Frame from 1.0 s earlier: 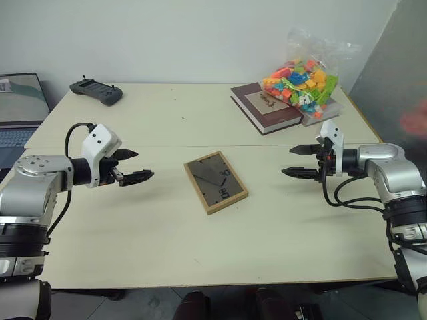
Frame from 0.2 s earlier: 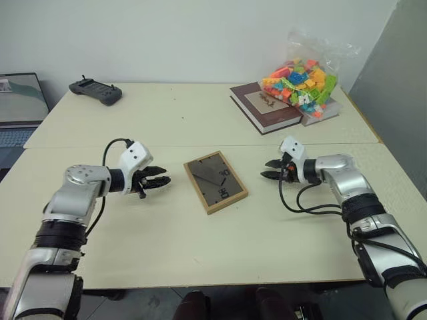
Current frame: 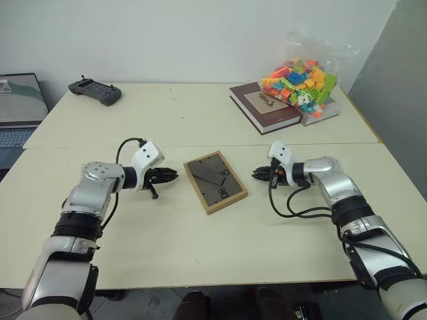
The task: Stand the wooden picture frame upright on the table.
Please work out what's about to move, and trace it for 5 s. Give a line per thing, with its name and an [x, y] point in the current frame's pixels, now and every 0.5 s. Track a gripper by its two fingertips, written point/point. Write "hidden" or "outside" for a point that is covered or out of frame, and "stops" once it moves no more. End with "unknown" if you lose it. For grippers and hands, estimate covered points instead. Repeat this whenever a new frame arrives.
wooden picture frame: [216, 181] [215, 183] [210, 184] [211, 184] [205, 182] [210, 166] [219, 138] [219, 133] [222, 136] [215, 156] [228, 168]
left gripper: [177, 172]/[178, 176] [187, 175]/[188, 177] [176, 187]/[178, 188] [184, 197]/[190, 192] [198, 198]/[204, 193] [209, 187]/[213, 184] [215, 166]/[219, 163] [216, 163]/[220, 159] [219, 166]/[222, 163] [207, 179]/[211, 175] [219, 193]/[223, 189]
right gripper: [254, 171]/[252, 175] [242, 188]/[242, 190] [246, 177]/[245, 179] [236, 181]/[236, 183] [227, 181]/[227, 183] [234, 163]/[233, 167] [242, 132]/[239, 140] [222, 114]/[211, 132] [236, 123]/[229, 144] [288, 122]/[276, 153] [246, 126]/[248, 157]

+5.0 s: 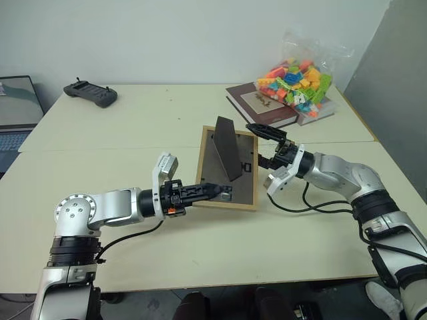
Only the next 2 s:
wooden picture frame: [228, 168] [232, 169] [231, 167] [232, 159] [233, 151]
left gripper: [219, 193]/[223, 189] [223, 194]/[228, 190] [212, 189]/[222, 188] [201, 181]/[219, 187] [190, 173]/[215, 187]
right gripper: [246, 126]/[248, 157] [240, 144]/[243, 151] [238, 154]/[238, 161] [238, 162]/[233, 172] [238, 171]/[228, 183]

